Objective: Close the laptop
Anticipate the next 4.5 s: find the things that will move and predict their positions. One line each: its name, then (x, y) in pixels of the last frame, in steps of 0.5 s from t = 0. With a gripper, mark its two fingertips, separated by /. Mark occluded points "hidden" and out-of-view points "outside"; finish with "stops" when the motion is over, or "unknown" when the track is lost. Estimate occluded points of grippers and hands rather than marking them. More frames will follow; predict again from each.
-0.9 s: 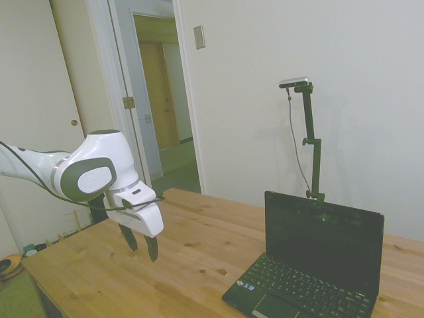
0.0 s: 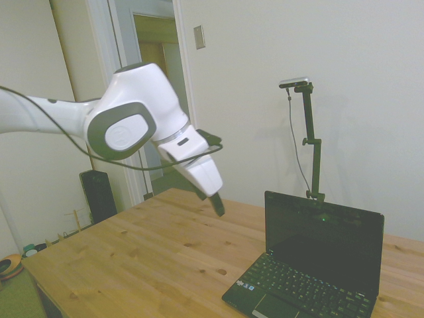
black laptop: (311, 260) (311, 260) (311, 260) (311, 260) (311, 260) (311, 260) (311, 260) (309, 262) (303, 275) (299, 293)
gripper: (217, 215)/(201, 200) (282, 181)/(263, 167) (305, 167)/(285, 158) (321, 179)/(294, 174) (329, 190)/(299, 187) (330, 196)/(312, 194) (327, 201)/(321, 200) (313, 205)/(313, 205) (306, 242)/(306, 242) (272, 282)/(272, 282)

